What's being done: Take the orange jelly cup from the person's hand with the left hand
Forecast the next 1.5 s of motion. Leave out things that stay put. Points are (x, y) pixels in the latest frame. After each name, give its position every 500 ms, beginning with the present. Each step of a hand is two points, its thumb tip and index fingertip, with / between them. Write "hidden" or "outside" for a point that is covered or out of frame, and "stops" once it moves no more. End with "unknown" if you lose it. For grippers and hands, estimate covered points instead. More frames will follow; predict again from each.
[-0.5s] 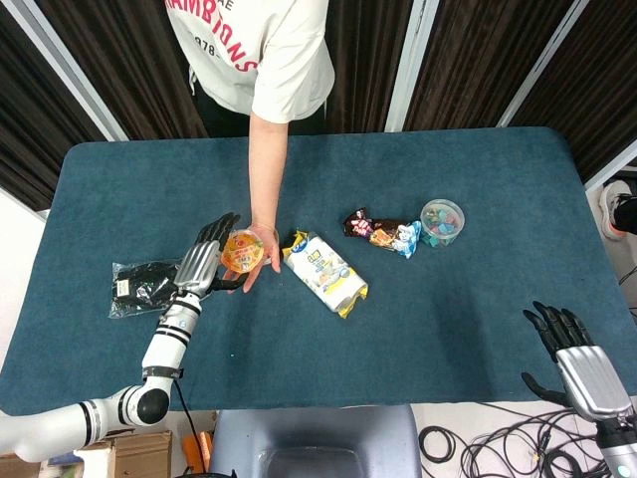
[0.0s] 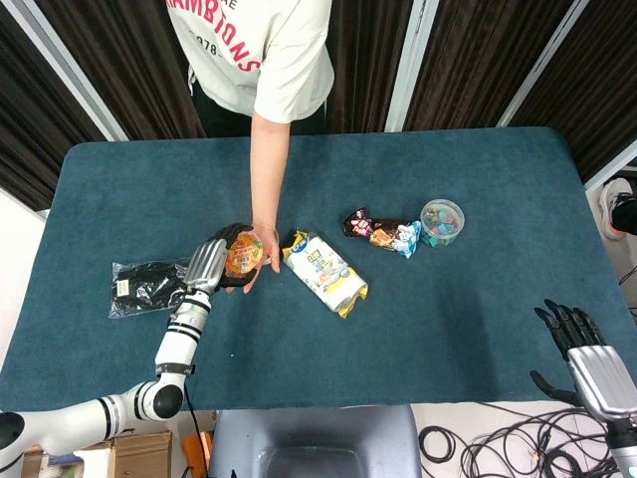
orange jelly cup: (244, 253) (243, 259) (213, 297) (195, 344)
left robot hand: (256, 271)/(252, 227) (254, 279)/(254, 234) (224, 321)/(228, 269) (202, 366)/(208, 320)
right robot hand: (532, 372)/(535, 309) (535, 373)/(539, 308) (526, 374)/(529, 310) (521, 375)/(522, 311)
human hand: (278, 271)/(246, 292) (276, 269)/(245, 291) (276, 268)/(249, 292) (284, 259)/(263, 281)

